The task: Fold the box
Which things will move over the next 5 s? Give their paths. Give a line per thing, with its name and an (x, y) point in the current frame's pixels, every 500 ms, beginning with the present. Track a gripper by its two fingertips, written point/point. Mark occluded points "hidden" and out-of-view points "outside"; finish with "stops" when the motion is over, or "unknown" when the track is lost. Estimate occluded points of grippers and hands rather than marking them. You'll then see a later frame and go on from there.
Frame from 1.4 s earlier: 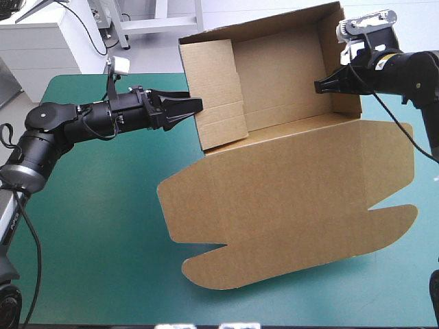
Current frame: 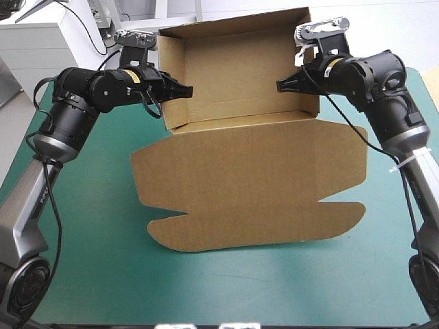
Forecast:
brown cardboard box: (246, 138) (252, 171) (258, 203) (255, 205) (252, 207) (249, 208) (249, 208) (249, 208) (249, 208) (251, 210) (267, 213)
left gripper: (171, 89)/(174, 92) (180, 112)/(183, 114) (188, 134)/(192, 135) (185, 131)/(192, 135) (181, 128)/(192, 135) (175, 123)/(189, 133) (136, 119)/(154, 136) (121, 166)/(139, 184) (109, 212)/(128, 232) (96, 231)/(115, 254) (95, 232)/(113, 256)
right gripper: (303, 84)/(307, 83) (302, 105)/(306, 105) (301, 126)/(305, 125) (296, 128)/(305, 126) (290, 130)/(304, 127) (286, 132)/(304, 127) (289, 126)/(308, 120) (288, 129)/(307, 124) (283, 140)/(300, 136) (285, 145)/(295, 143) (295, 141)/(299, 140)

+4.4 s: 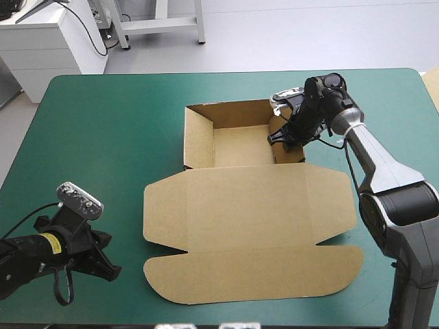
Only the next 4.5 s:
brown cardboard box: (249, 208) (262, 217) (301, 180) (361, 160) (387, 177) (391, 183) stops
left gripper: (97, 231)/(115, 254) (95, 232)/(113, 256) (94, 232)/(112, 256) (92, 231)/(111, 255) (92, 230)/(110, 254) (93, 226)/(112, 250) (94, 221)/(113, 246) (95, 220)/(114, 244) (99, 229)/(117, 254) (103, 241)/(120, 266)
right gripper: (285, 145)/(296, 143) (291, 145)/(294, 144) (328, 110)/(332, 109) (415, 98)/(418, 98) outside outside (409, 89)/(428, 90) (366, 128)/(386, 123) (357, 188)/(376, 177) (359, 251)/(376, 235)

